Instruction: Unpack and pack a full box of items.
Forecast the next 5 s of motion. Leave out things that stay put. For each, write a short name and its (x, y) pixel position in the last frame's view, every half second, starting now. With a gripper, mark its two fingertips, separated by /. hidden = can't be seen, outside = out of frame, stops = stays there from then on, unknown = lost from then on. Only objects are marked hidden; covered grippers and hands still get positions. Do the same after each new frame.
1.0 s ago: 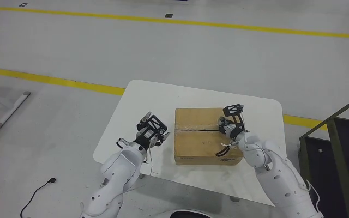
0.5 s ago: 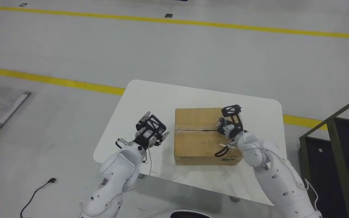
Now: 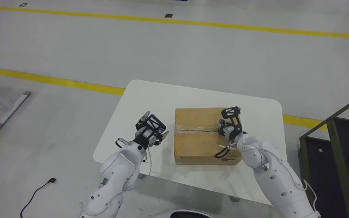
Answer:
robot's left gripper: (144, 111)/(169, 133) (145, 111)/(169, 134) (146, 112)/(170, 134) (146, 113)/(170, 135) (144, 112)/(169, 134) (144, 112)/(168, 134) (143, 112)/(168, 134) (142, 112)/(167, 134) (137, 111)/(163, 132) stops
robot's right gripper: (217, 124)/(218, 124) (218, 122)/(231, 120) (230, 125)/(243, 124) (247, 112)/(257, 117) (213, 121)/(213, 122) (208, 129)/(208, 129) (211, 121)/(211, 121) (214, 118)/(214, 118) (192, 128)/(192, 128) (191, 119)/(191, 119) (182, 127)/(182, 127)

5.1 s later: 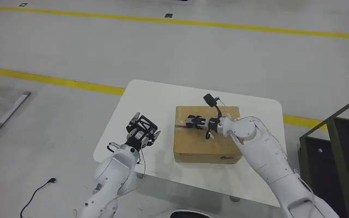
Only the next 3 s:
brown cardboard box: (208, 135) (208, 135) (209, 134) (210, 134) (194, 135) (191, 136) (191, 136)
robot's left gripper: (134, 112)/(161, 133) (138, 112)/(164, 133) (145, 113)/(170, 135) (146, 113)/(171, 135) (146, 113)/(171, 135) (136, 108)/(164, 127) (127, 103)/(159, 121)
robot's right gripper: (185, 121)/(185, 121) (202, 119)/(202, 119) (221, 125)/(221, 125) (258, 116)/(259, 116) (226, 135)/(226, 135) (270, 113)/(270, 113) (270, 121)/(282, 125)

